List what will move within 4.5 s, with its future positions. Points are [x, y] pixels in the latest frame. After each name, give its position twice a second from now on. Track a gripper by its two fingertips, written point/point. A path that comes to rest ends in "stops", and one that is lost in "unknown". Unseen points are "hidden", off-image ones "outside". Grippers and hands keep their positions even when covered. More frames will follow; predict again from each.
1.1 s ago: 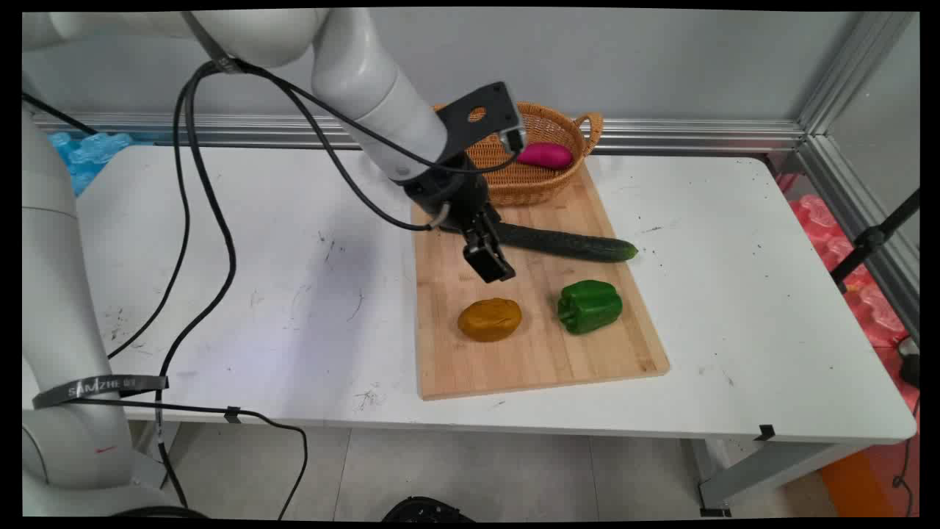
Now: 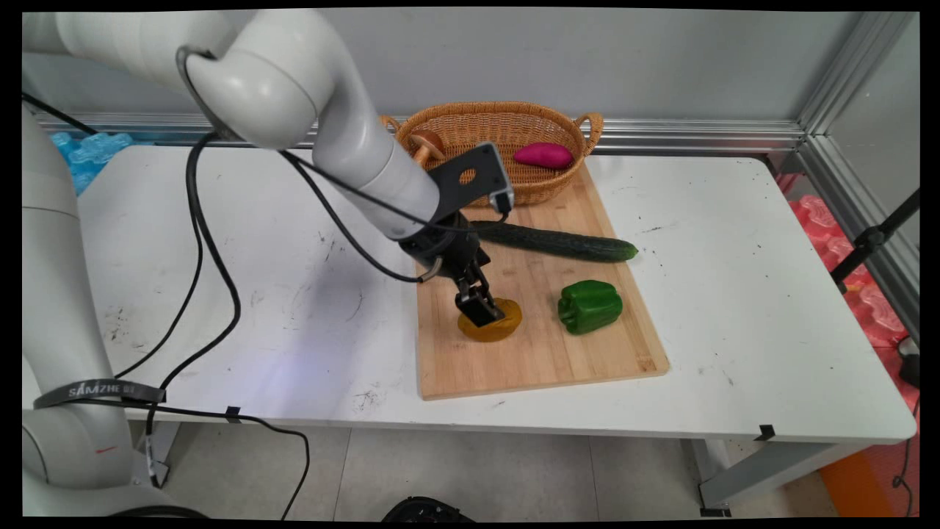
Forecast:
yellow-brown potato: [489, 320] [489, 320] [491, 318] [493, 306] [502, 252] [505, 186] [498, 145] [488, 133] [481, 139] [477, 147]
robot gripper: [492, 323]/[483, 294] [486, 337]/[481, 304] [487, 339]/[482, 303] [490, 326]/[484, 293] [499, 270]/[492, 241] [502, 203]/[496, 176] [495, 161]/[491, 136] [485, 148]/[482, 124] stops

